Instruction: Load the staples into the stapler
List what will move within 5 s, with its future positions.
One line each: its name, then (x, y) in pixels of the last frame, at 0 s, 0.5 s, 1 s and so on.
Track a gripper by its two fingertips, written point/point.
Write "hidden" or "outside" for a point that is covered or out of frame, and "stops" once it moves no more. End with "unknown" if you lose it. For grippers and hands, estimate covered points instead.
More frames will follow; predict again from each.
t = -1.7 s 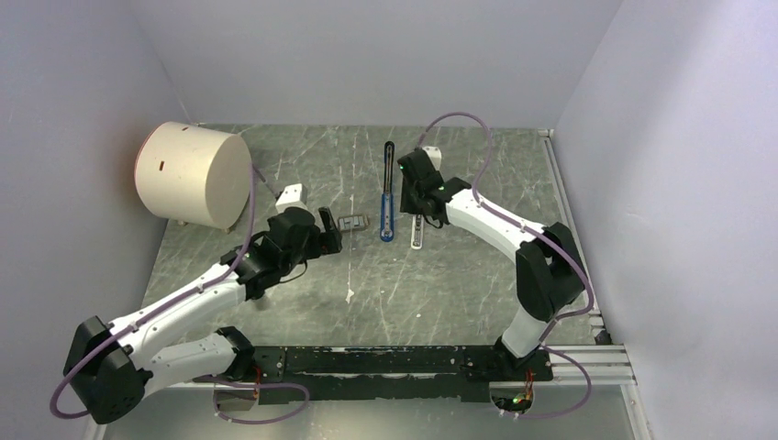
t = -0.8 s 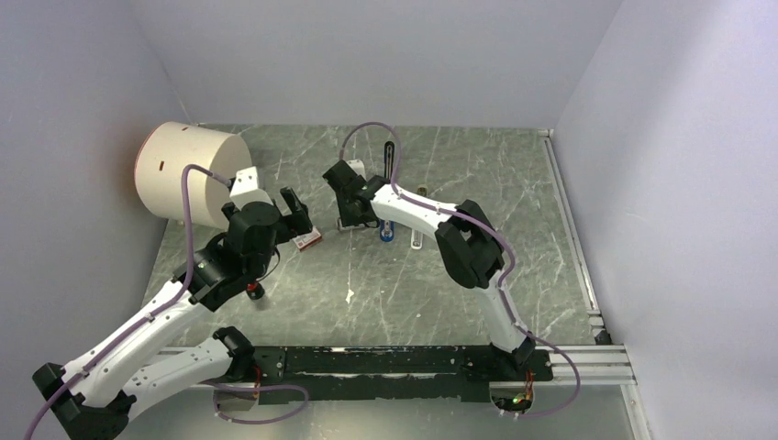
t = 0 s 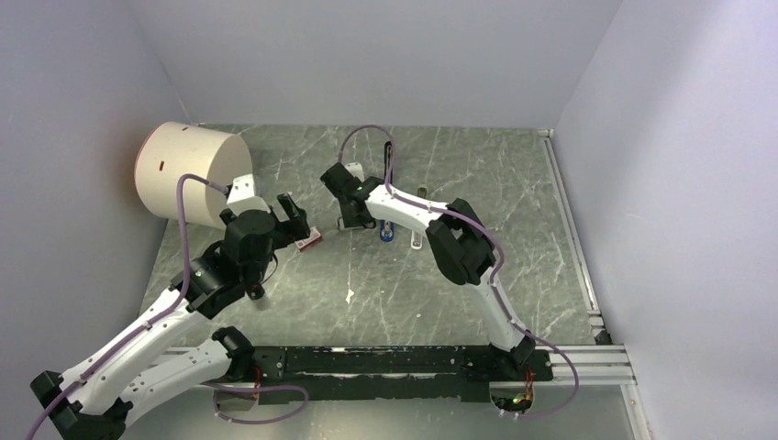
robot's right gripper: (353, 223)/(358, 222) (355, 222)/(358, 221) (359, 224)/(365, 223) (349, 220)/(356, 219) (353, 222)/(360, 221) (353, 220)/(356, 220) (355, 218)/(357, 218) (370, 232)/(373, 231) (375, 267)/(378, 266) (372, 265)/(378, 264) (368, 264)/(376, 263)

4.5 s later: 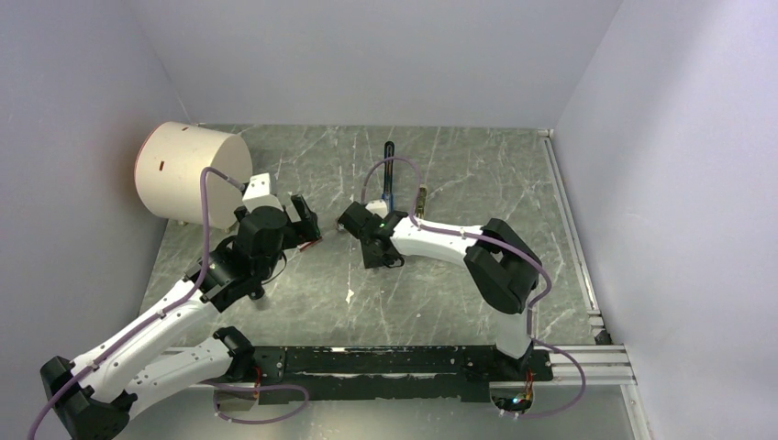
robot's right gripper: (372, 265)/(378, 264) (368, 264)/(376, 263) (371, 264)/(375, 263) (371, 264)/(375, 263) (370, 263)/(374, 263) (373, 245)/(375, 245) (389, 206)/(391, 206) (387, 209)/(389, 209) (385, 202)/(387, 202) stops

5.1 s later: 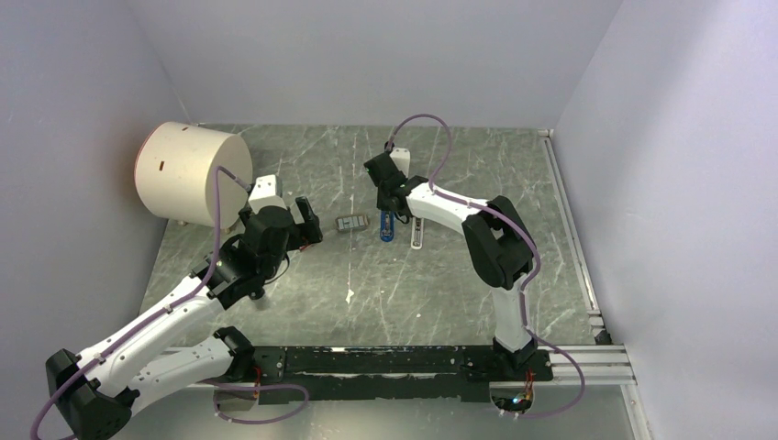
robot's right gripper: (386, 202)/(389, 202) (386, 203)/(388, 203) (386, 202)/(388, 202) (386, 201)/(388, 201) (387, 202)/(388, 202) (386, 203)/(388, 203) (386, 203)/(388, 203) (385, 204)/(389, 204) (385, 205)/(391, 205) (379, 206)/(384, 206) (347, 206)/(356, 205)

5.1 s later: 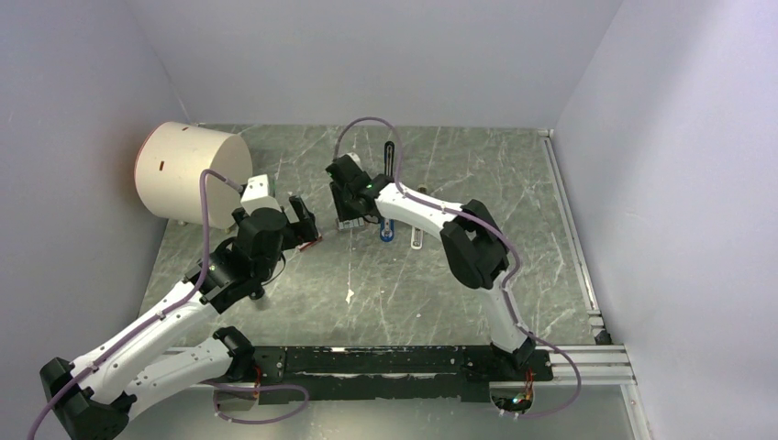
robot's right gripper: (343, 215)/(353, 213) (341, 221)/(351, 218) (344, 221)/(349, 219) (346, 221)/(349, 220) (366, 236)/(368, 235) (375, 277)/(377, 275) (372, 282)/(384, 271) (372, 265)/(389, 261) (374, 272)/(385, 269) (375, 275)/(386, 272) (383, 280)/(396, 277)

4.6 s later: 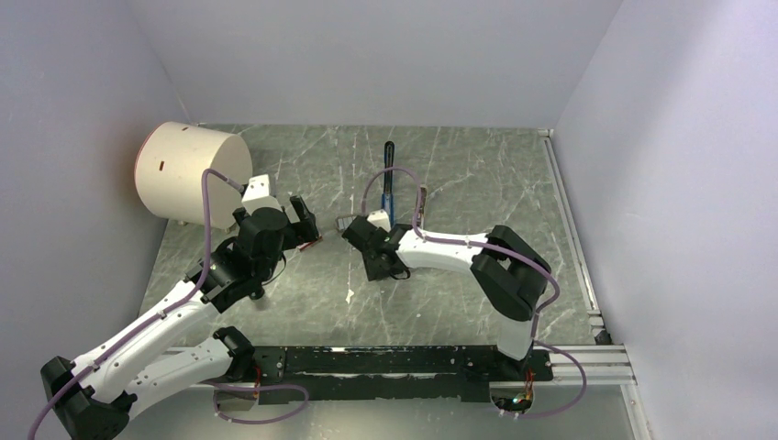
robot's right gripper: (376, 275)/(386, 273) (383, 281)/(397, 278) (378, 278)/(396, 274) (381, 278)/(393, 276) (385, 278)/(390, 277) (383, 277)/(390, 275) (382, 274)/(387, 273) (383, 274)/(388, 273) (382, 276)/(387, 275) (383, 275)/(385, 274) (392, 259)/(394, 258)

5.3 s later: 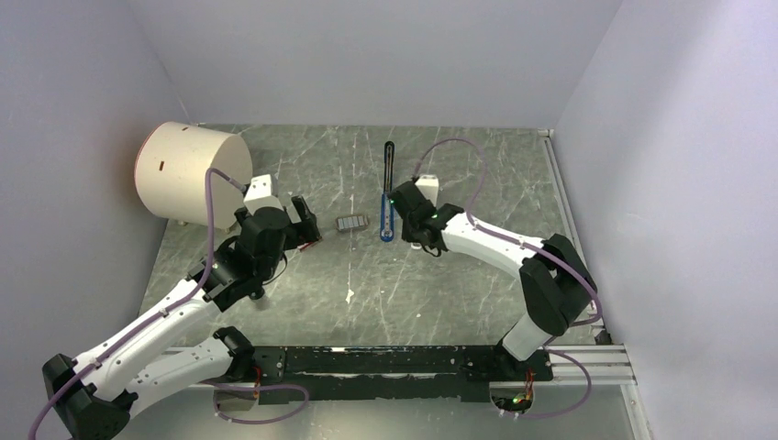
robot's right gripper: (411, 232)/(413, 232) (422, 221)/(424, 221) (417, 221)/(419, 221) (417, 221)/(419, 222) (416, 223)/(419, 223) (417, 225)/(420, 226) (418, 226)/(420, 226) (418, 228)/(421, 229) (417, 230)/(422, 231) (412, 219)/(424, 220) (407, 194)/(429, 196)

